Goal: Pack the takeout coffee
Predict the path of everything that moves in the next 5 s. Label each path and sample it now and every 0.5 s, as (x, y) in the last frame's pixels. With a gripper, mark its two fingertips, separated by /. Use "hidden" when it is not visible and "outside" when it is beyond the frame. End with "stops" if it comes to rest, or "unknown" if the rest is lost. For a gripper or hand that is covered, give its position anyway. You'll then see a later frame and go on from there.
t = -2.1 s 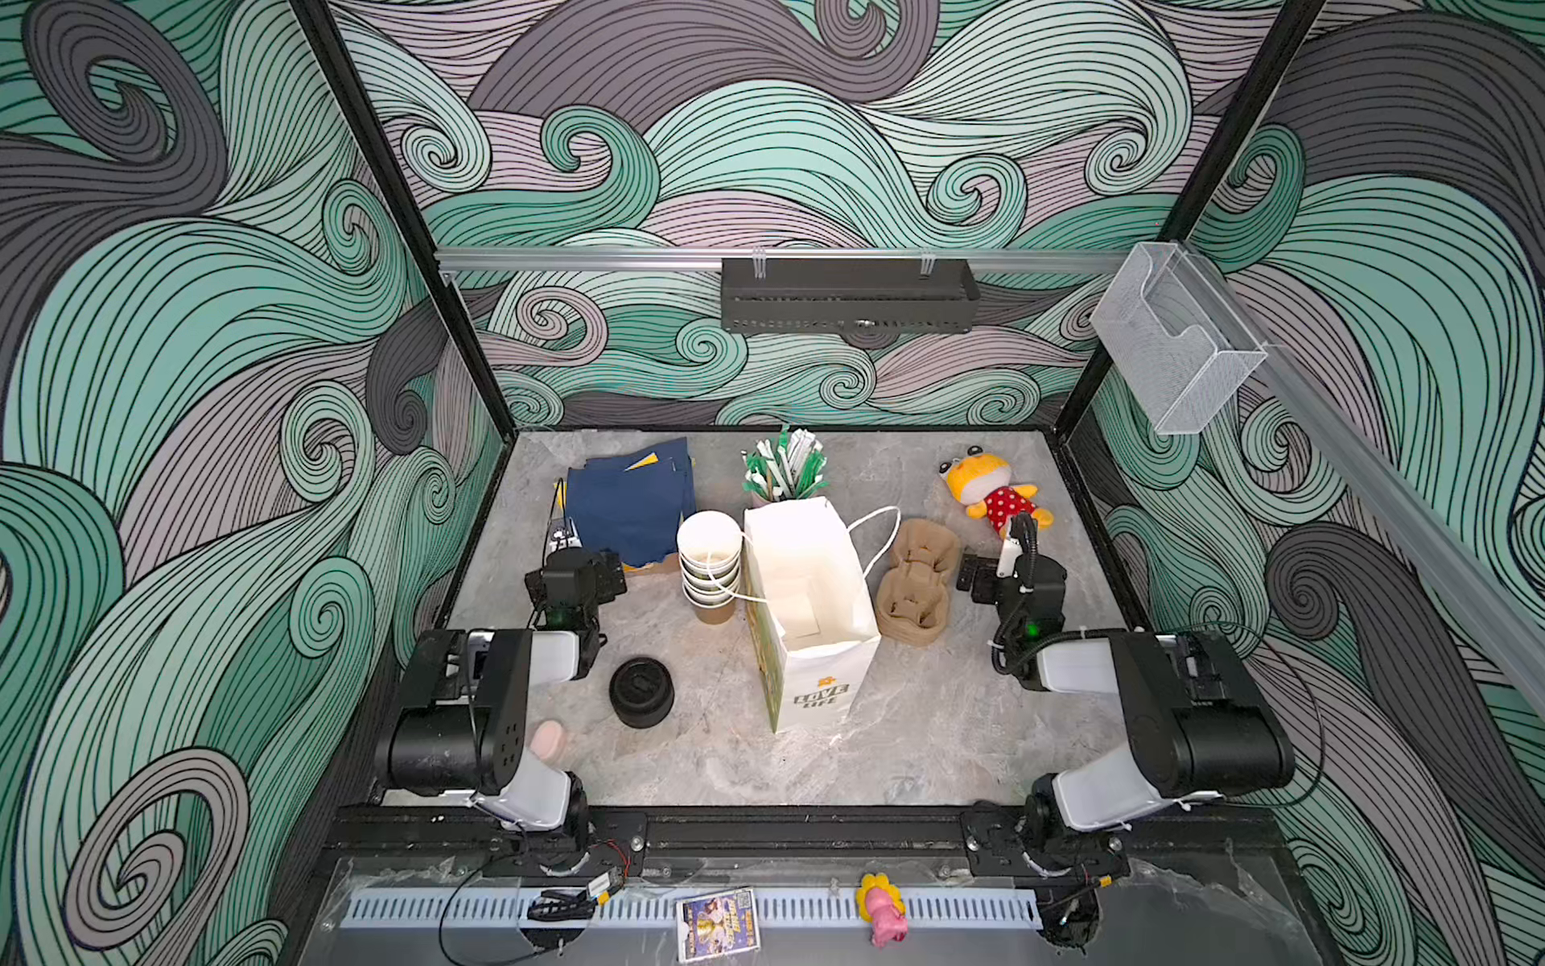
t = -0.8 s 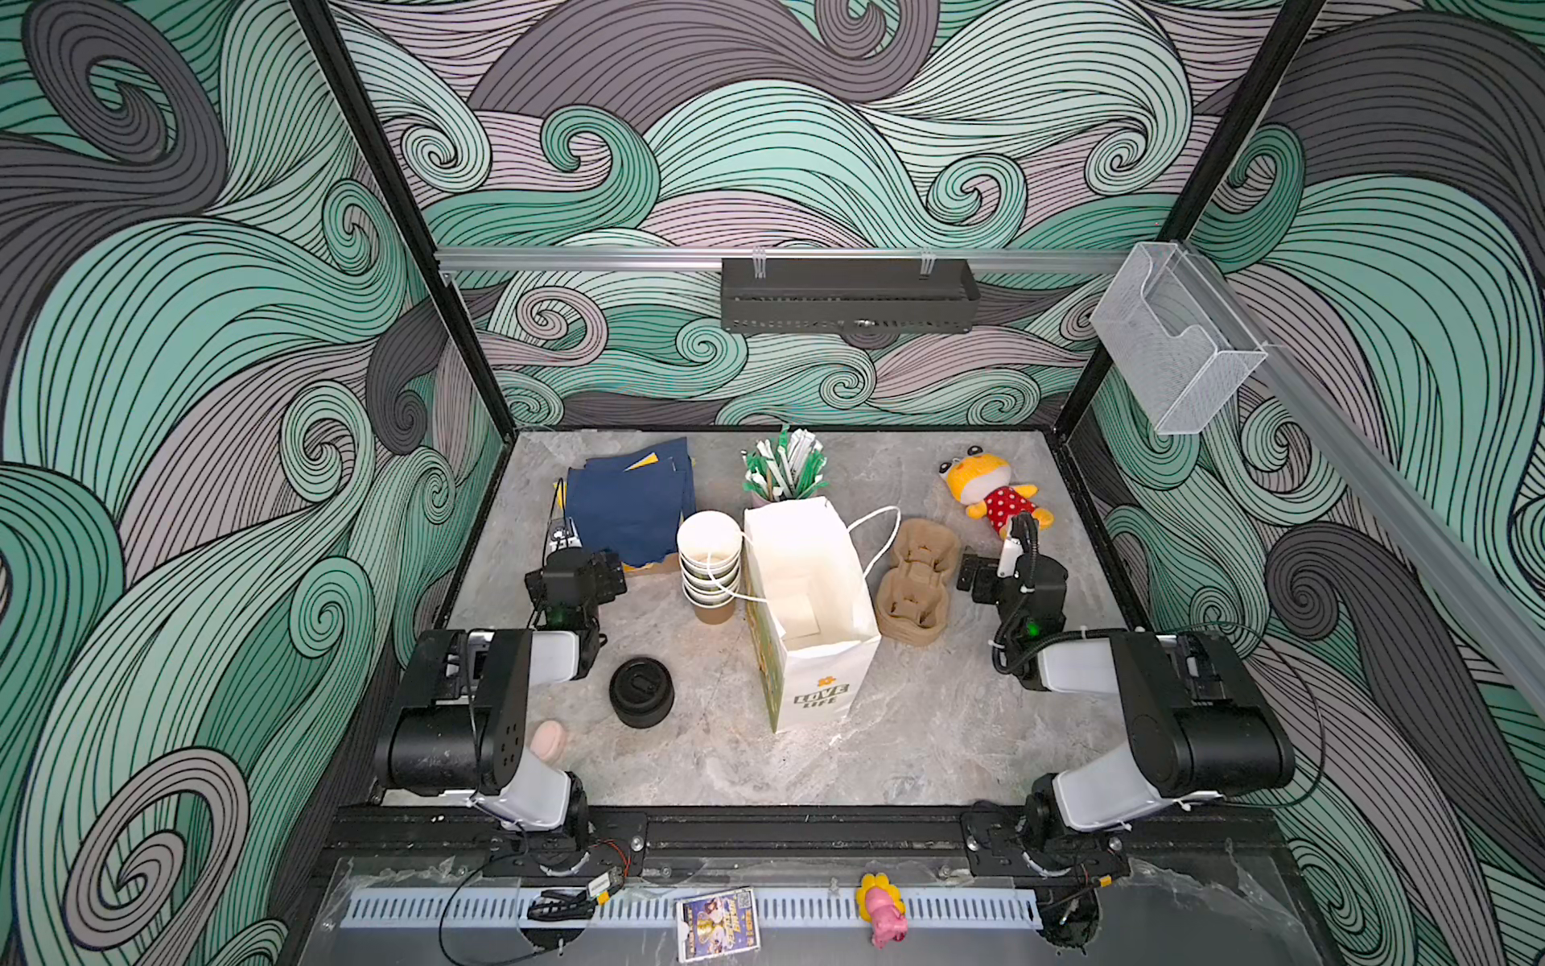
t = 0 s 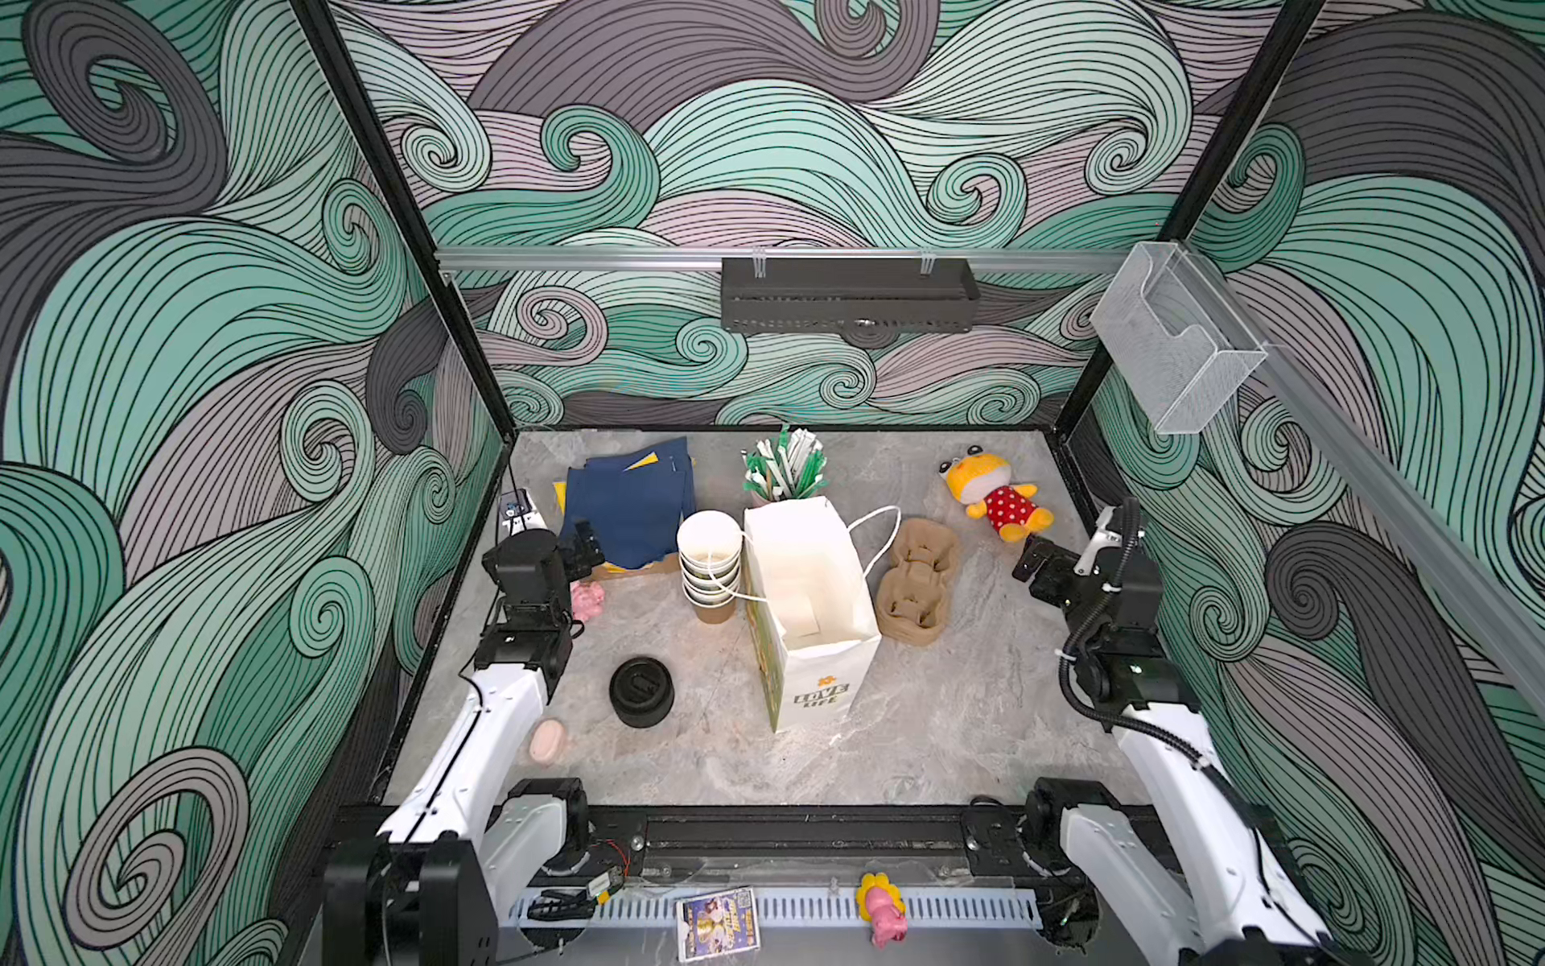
white paper bag: (809, 613) (809, 613) (809, 613) (813, 609) (834, 585) (850, 552) (859, 535) stops
left gripper: (579, 524)/(599, 553) (596, 507)/(611, 546) (608, 534)/(628, 565) (610, 532)/(630, 563) (617, 523)/(638, 554) (623, 515)/(643, 548) (628, 522)/(647, 555) (634, 547)/(654, 578) (599, 607)/(623, 641) (583, 618)/(609, 644) (600, 573)/(624, 597)
right gripper: (1031, 541)/(1014, 575) (956, 541)/(985, 592) (861, 575)/(870, 609) (853, 565)/(859, 601) (869, 558)/(873, 592) (893, 525)/(893, 559) (884, 514)/(891, 552) (831, 523)/(868, 573) (702, 660)/(734, 693) (654, 651)/(678, 682) (710, 551)/(723, 589)

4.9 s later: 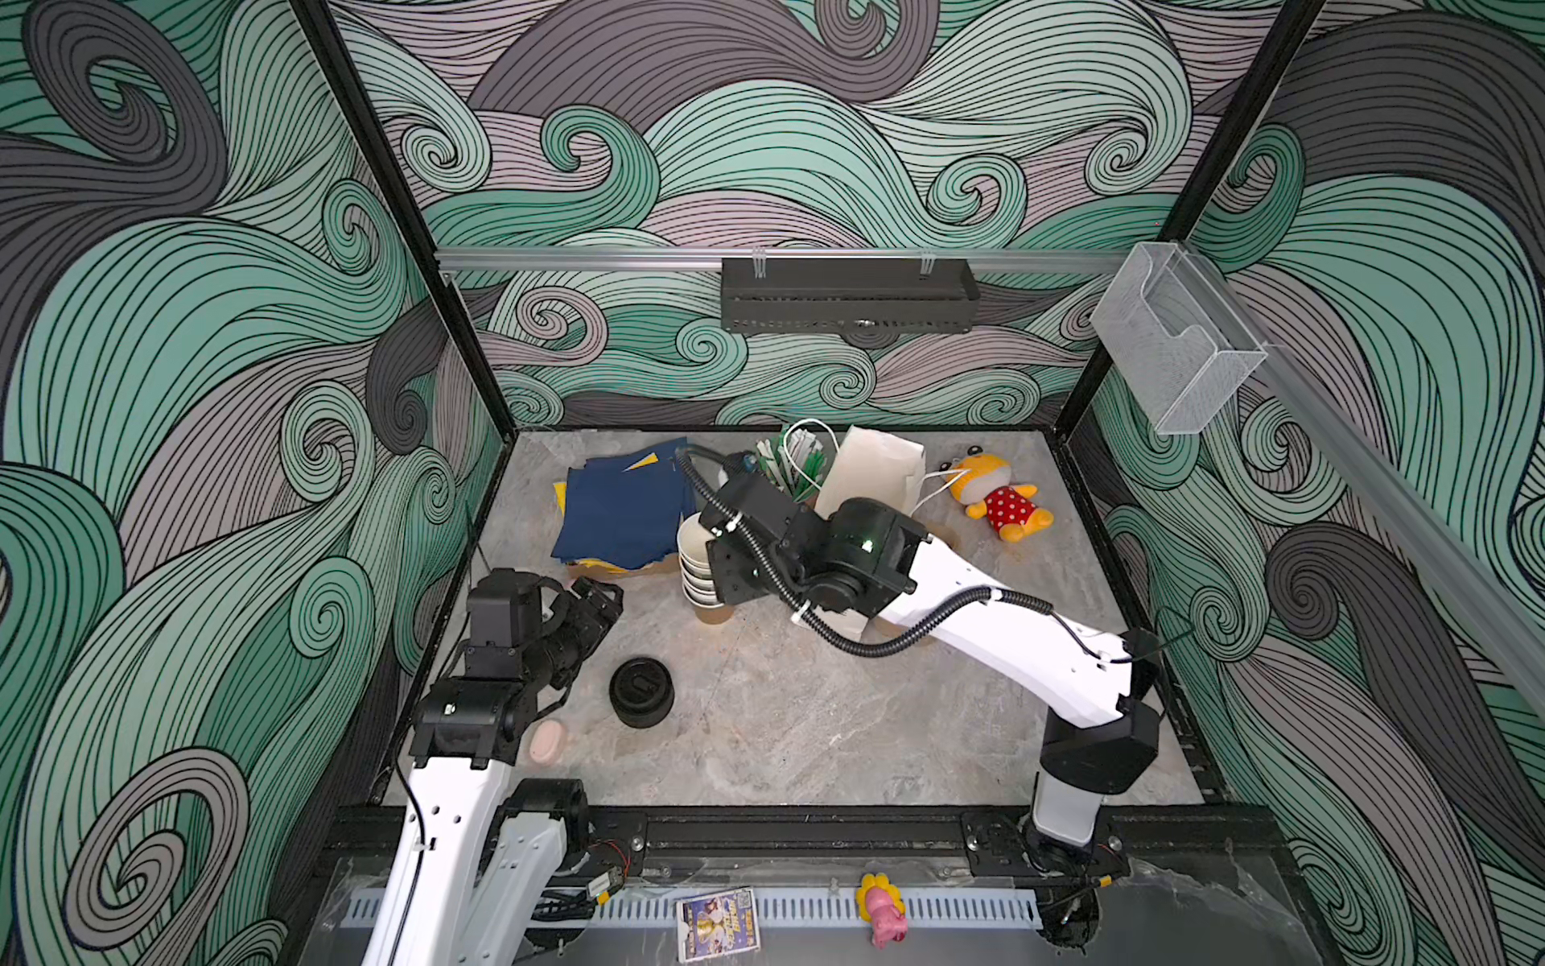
green paper cup: (710, 551) (710, 551) (710, 551) (705, 544) (705, 524) (715, 531) (744, 693) stops
left gripper: (596, 580)/(620, 604) (616, 546)/(637, 572) (620, 541)/(642, 568) (623, 540)/(645, 566) (625, 536)/(647, 560) (616, 536)/(637, 563) (591, 584)/(616, 609) (593, 595)/(616, 621) (595, 600)/(618, 628) (621, 594)/(640, 632) (637, 650)/(663, 676)
right gripper: (712, 558)/(724, 599) (700, 524)/(717, 551) (703, 526)/(719, 553) (705, 523)/(718, 548) (715, 505)/(722, 534) (746, 514)/(751, 553) (763, 679)/(780, 717) (756, 677)/(773, 716) (759, 678)/(776, 716) (779, 659)/(803, 705) (792, 654)/(816, 703)

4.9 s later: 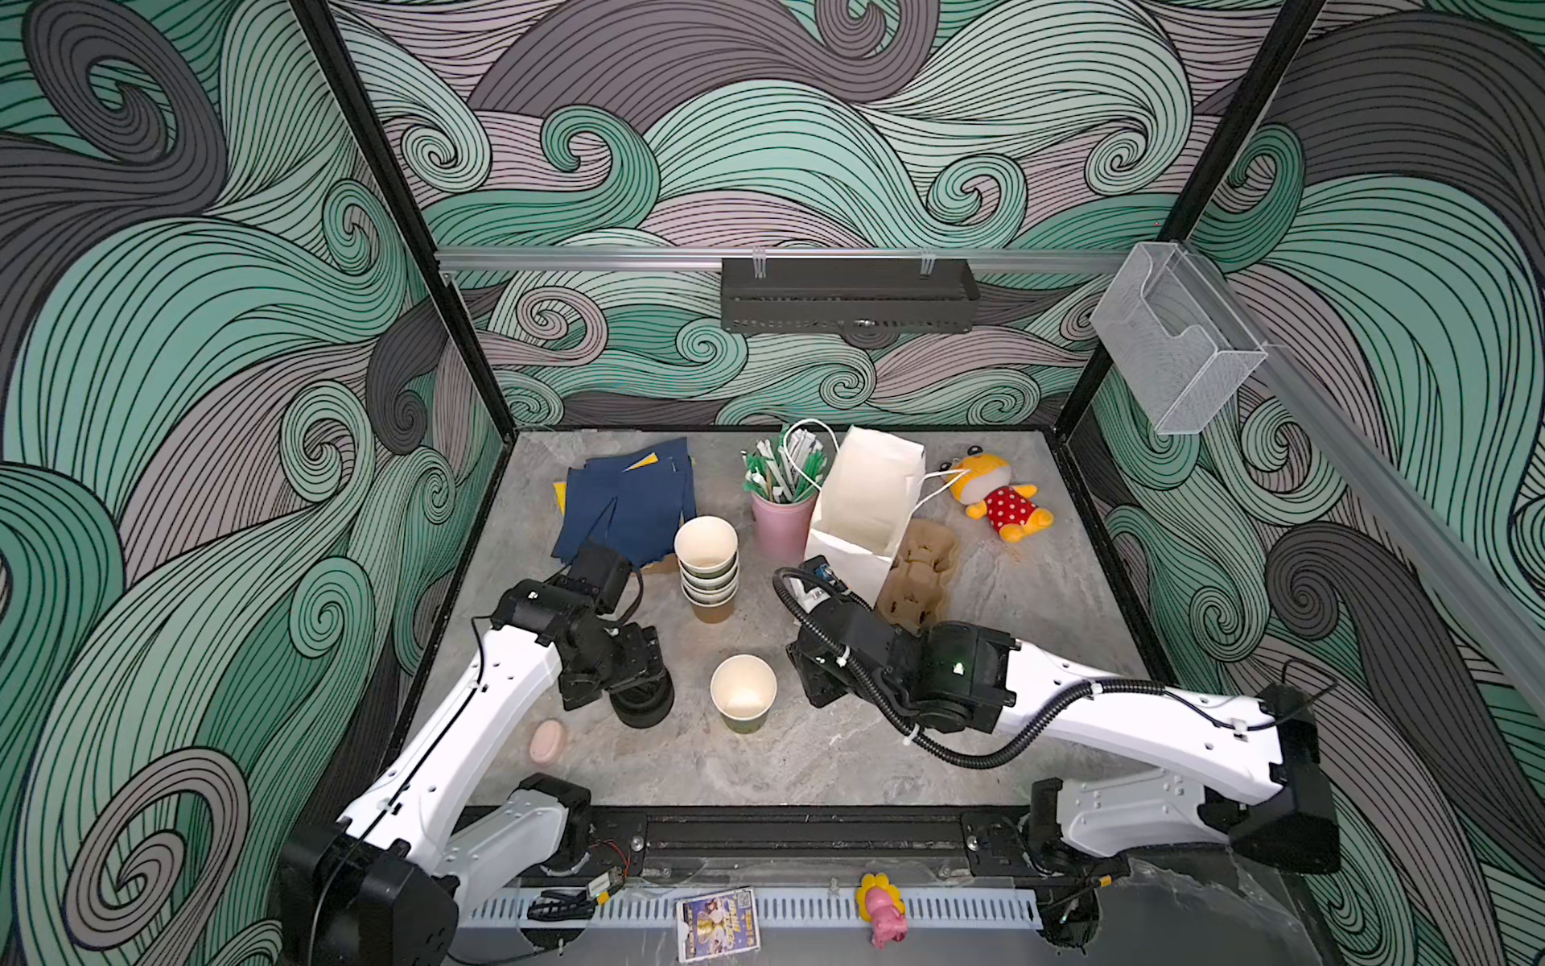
black cup lid: (640, 686) (640, 686) (640, 686) (637, 686) (636, 679) (651, 673) (692, 679) (733, 684) stops
left gripper: (647, 638)/(661, 676) (611, 686)/(669, 674) (609, 691)/(669, 680) (607, 693)/(666, 683) (607, 686)/(664, 673) (623, 680)/(678, 663) (665, 685)/(718, 665) (708, 689)/(759, 668) stops
right gripper: (789, 654)/(814, 703) (799, 654)/(823, 703) (802, 656)/(826, 704) (804, 657)/(828, 705) (806, 655)/(830, 703) (815, 651)/(840, 700) (836, 648)/(861, 700) (856, 646)/(883, 700) stops

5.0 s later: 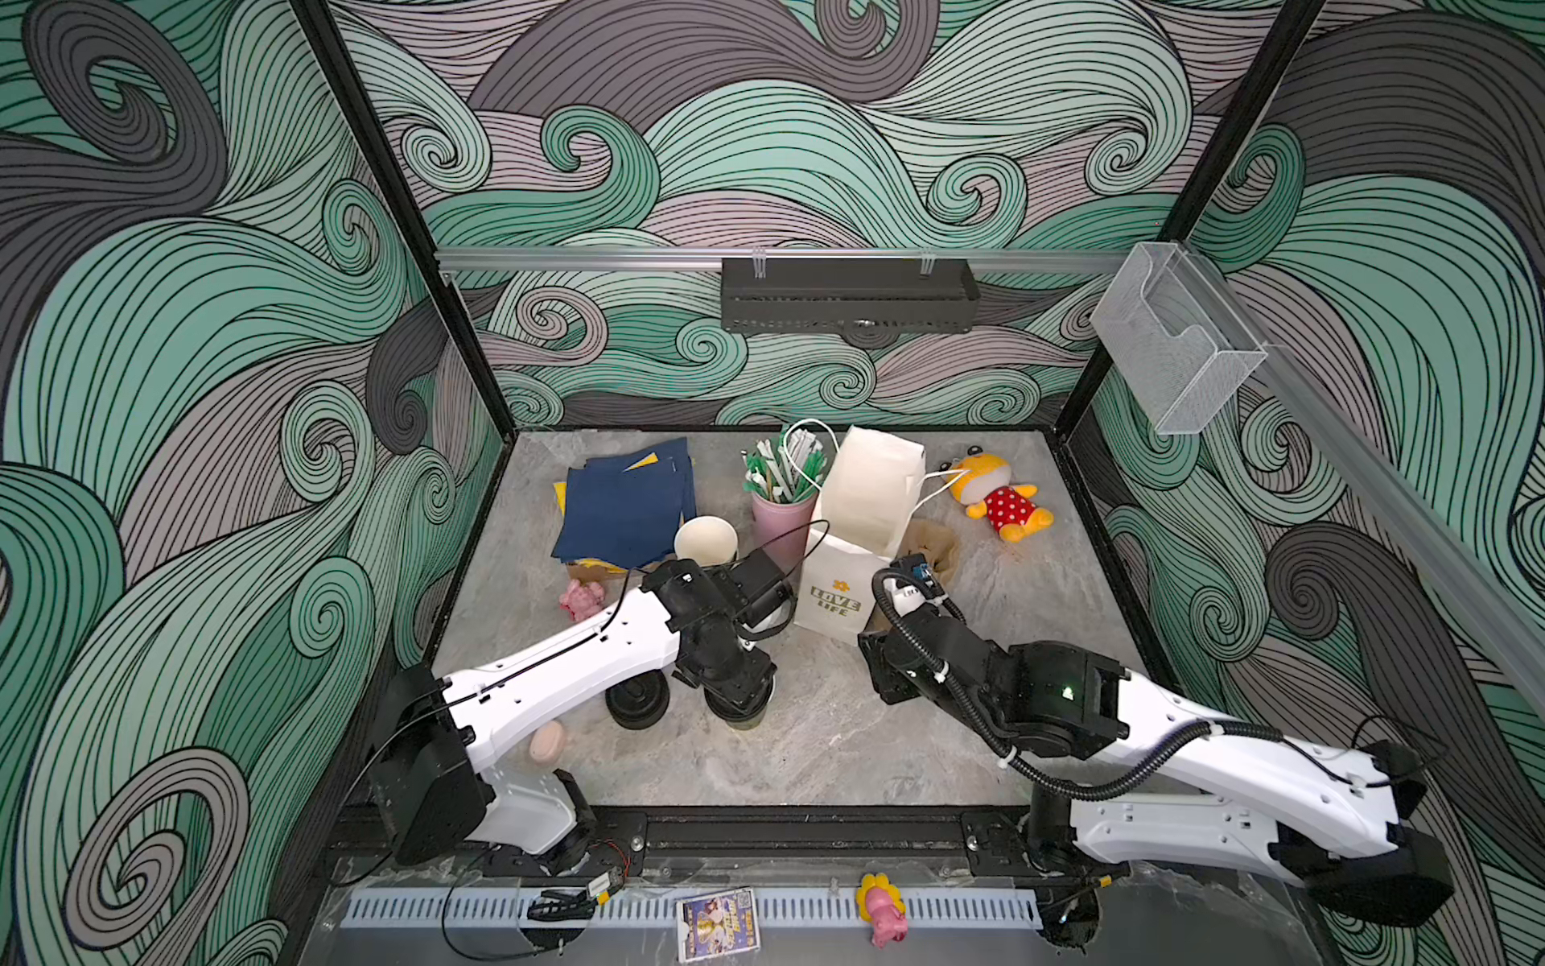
left gripper: (715, 691)/(768, 671) (718, 689)/(771, 670) (721, 688)/(775, 668) (730, 693)/(780, 665) (753, 700)/(784, 659) (725, 690)/(734, 648) (708, 698)/(705, 656) (699, 708)/(692, 665) (714, 702)/(711, 658) stops
right gripper: (862, 647)/(886, 703) (860, 647)/(886, 703) (858, 647)/(885, 703) (857, 648)/(883, 703) (855, 653)/(880, 708) (824, 678)/(851, 724) (801, 682)/(820, 722) (786, 683)/(801, 723) (774, 675)/(784, 718) stops

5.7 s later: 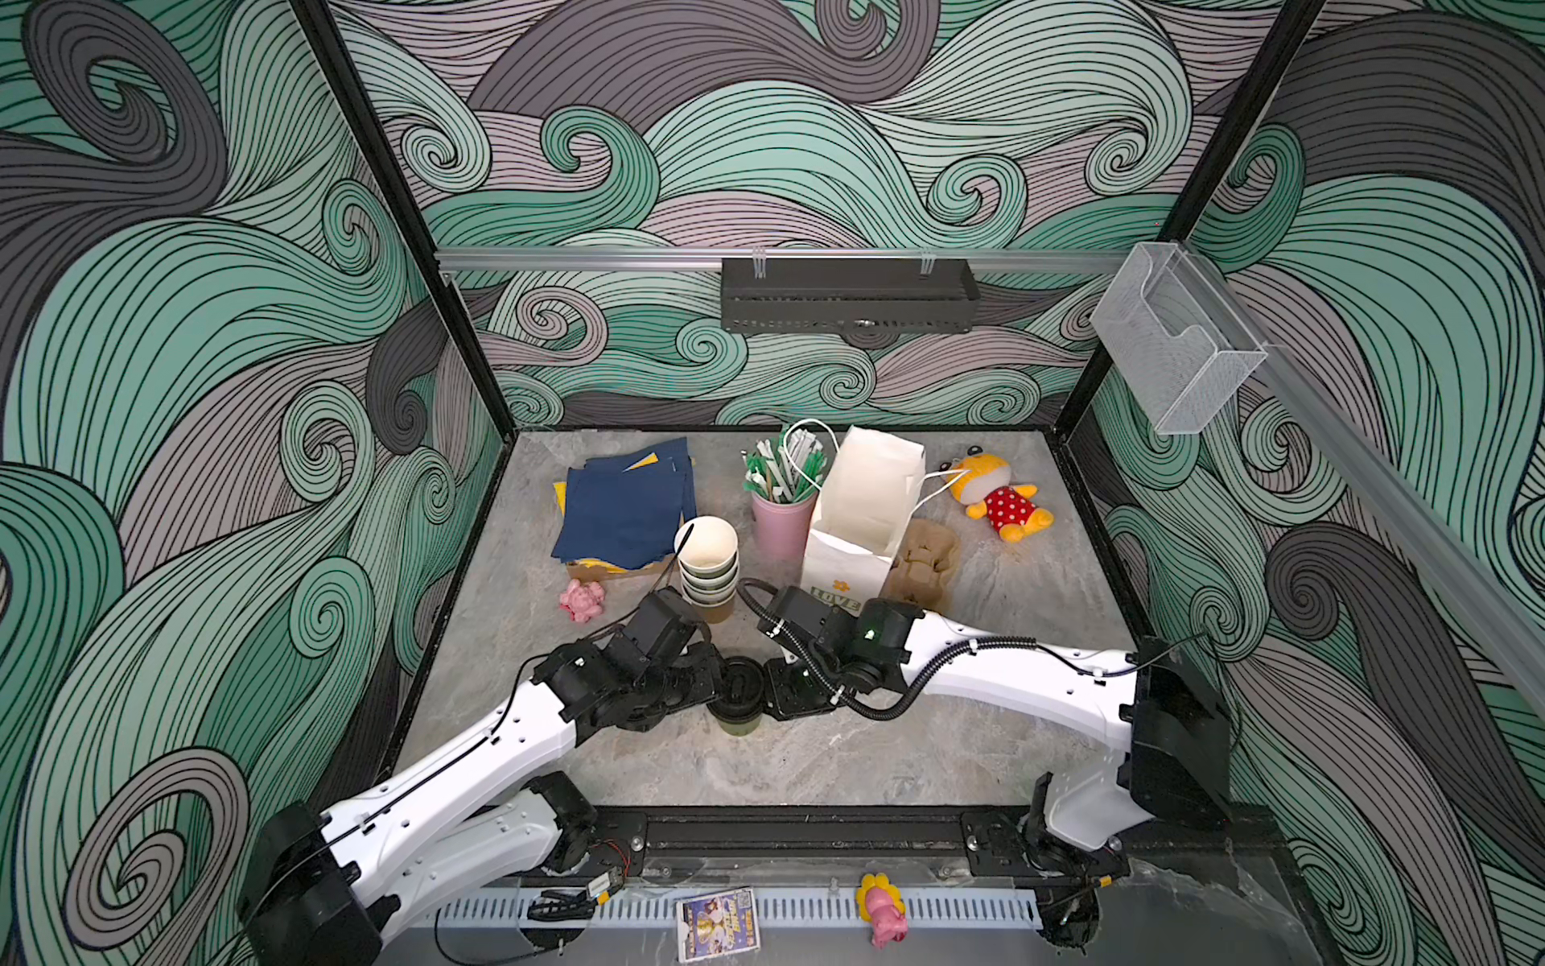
left gripper: (719, 698)/(719, 654) (722, 696)/(719, 652) (724, 693)/(722, 650) (717, 701)/(716, 657) (715, 703)/(712, 659) (717, 703)/(714, 659) (717, 703)/(715, 659) (714, 696)/(715, 651) (698, 710)/(691, 669) stops

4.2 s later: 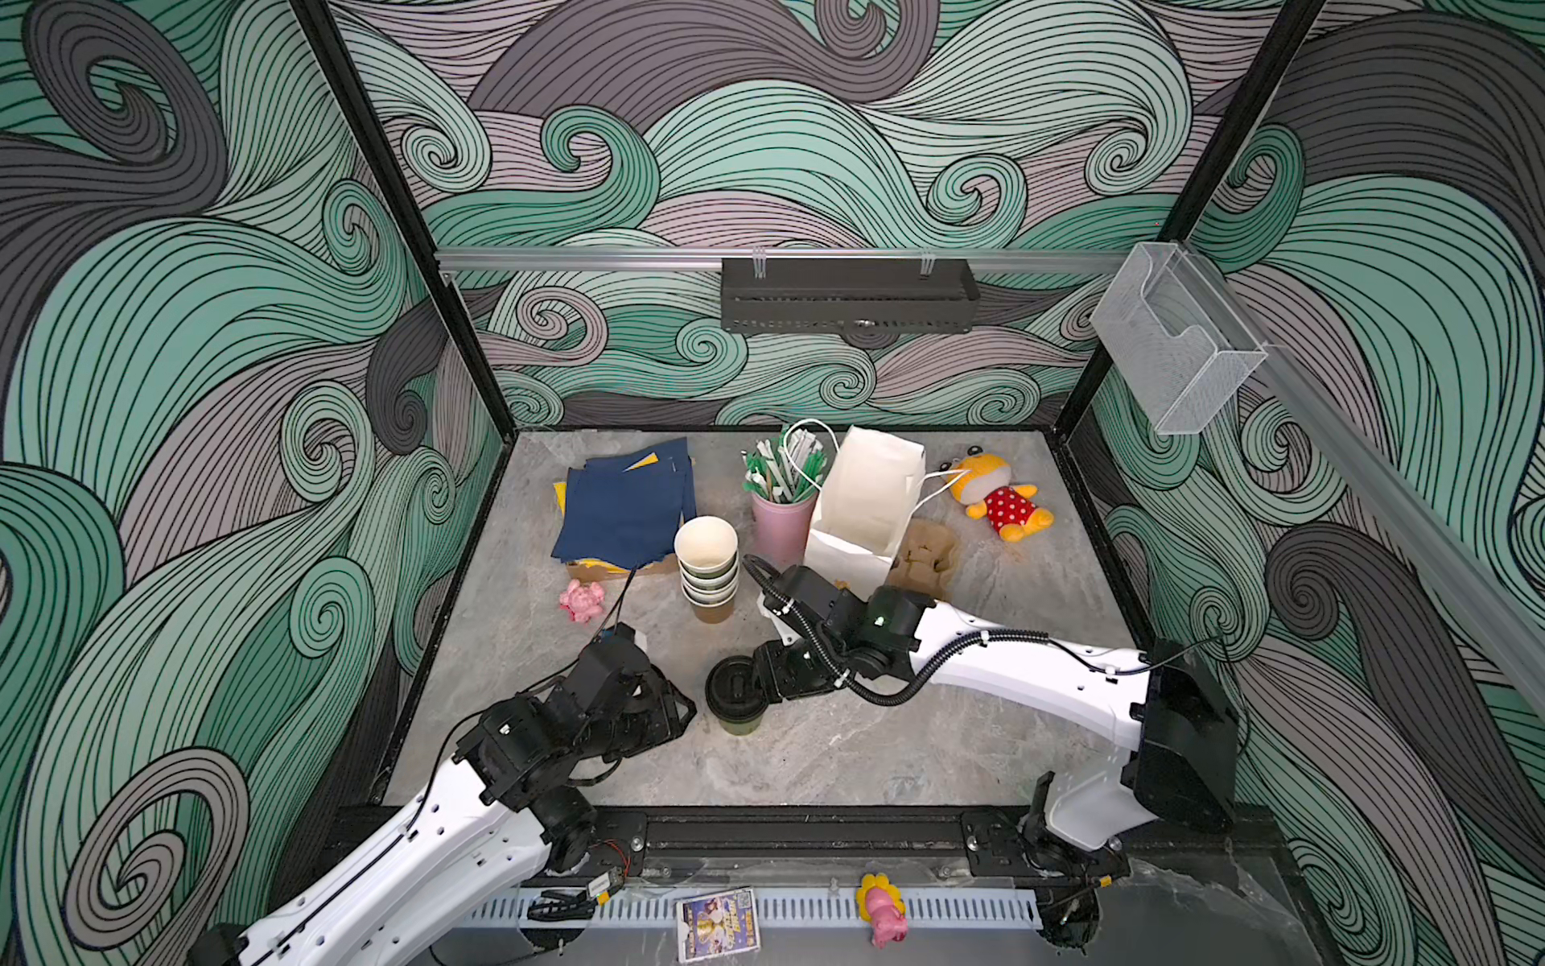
left gripper: (688, 722)/(676, 686) (698, 715)/(686, 679) (704, 712)/(692, 676) (707, 710)/(695, 676) (707, 710)/(695, 676) (706, 705)/(698, 668) (713, 700)/(708, 659) (716, 701)/(713, 660) (710, 703)/(707, 662) (711, 695)/(711, 654) (722, 682)/(725, 639)
right gripper: (756, 654)/(768, 700) (754, 651)/(766, 695) (754, 649)/(766, 692) (756, 647)/(768, 691) (756, 647)/(768, 691) (753, 645)/(767, 690) (765, 657)/(776, 699) (776, 674)/(781, 715) (768, 674)/(770, 717) (774, 674)/(778, 715) (797, 675)/(807, 710)

